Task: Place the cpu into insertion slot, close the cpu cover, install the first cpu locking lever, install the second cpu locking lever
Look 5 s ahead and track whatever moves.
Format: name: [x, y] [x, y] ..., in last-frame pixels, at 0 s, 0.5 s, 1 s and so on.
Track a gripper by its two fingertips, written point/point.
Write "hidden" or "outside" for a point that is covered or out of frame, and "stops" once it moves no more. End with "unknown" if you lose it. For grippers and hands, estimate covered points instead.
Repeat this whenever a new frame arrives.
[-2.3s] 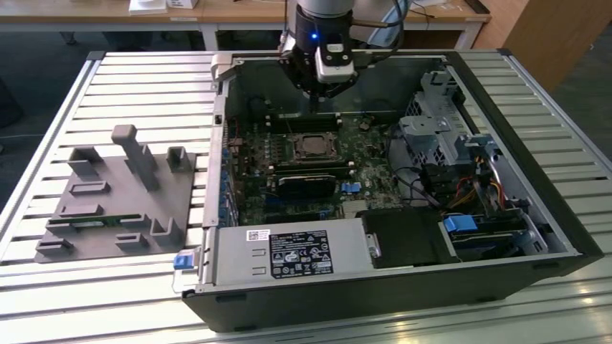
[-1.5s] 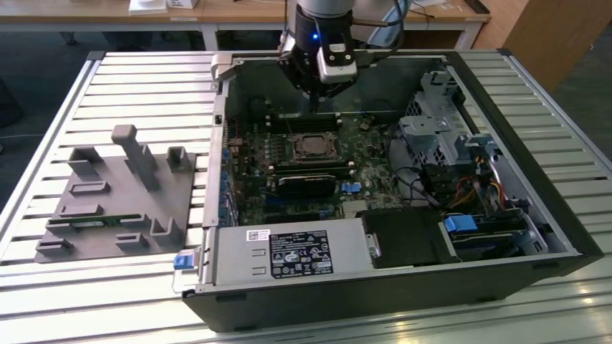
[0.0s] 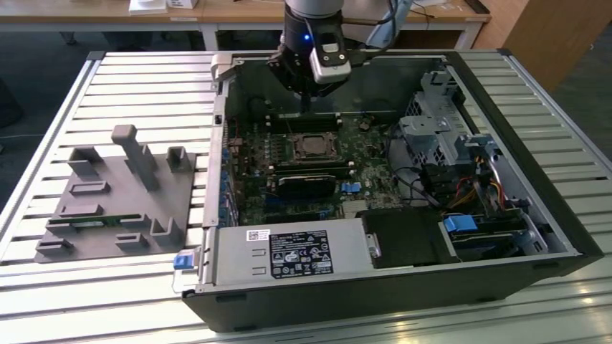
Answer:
gripper: [306, 109]/[305, 109] [305, 109]/[305, 109] [305, 110]/[305, 110] [300, 110]/[299, 110] [295, 112]/[294, 112] [294, 115]/[294, 115] [288, 116]/[288, 116] [284, 118]/[283, 118] stops

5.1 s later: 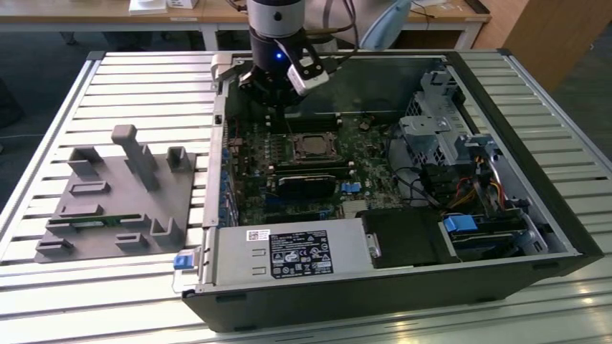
metal cpu locking lever: [289, 125] [289, 125] [289, 125] [290, 124] [291, 124] [292, 123] [295, 124] [300, 125] [305, 126] stops
gripper: [280, 119]/[279, 119] [279, 118]/[278, 118] [277, 117]/[277, 117] [277, 114]/[277, 115] [279, 114]/[278, 114] [285, 113]/[285, 113] [296, 114]/[296, 114] [304, 114]/[303, 114] stops

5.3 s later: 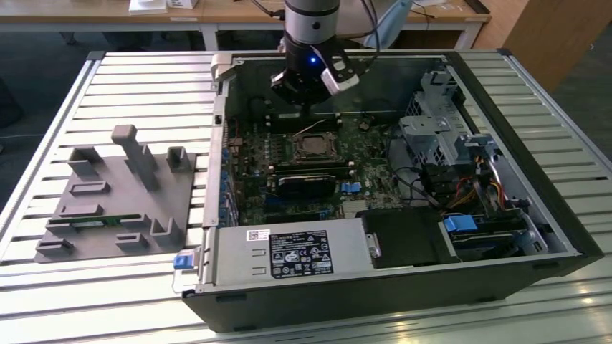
gripper: [305, 116]/[305, 116] [308, 116]/[308, 116] [310, 117]/[309, 117] [311, 118]/[311, 118] [311, 119]/[311, 119] [312, 120]/[312, 120] [313, 120]/[313, 120] [315, 121]/[314, 121] [317, 122]/[317, 122] [318, 123]/[318, 123] [320, 128]/[319, 128]

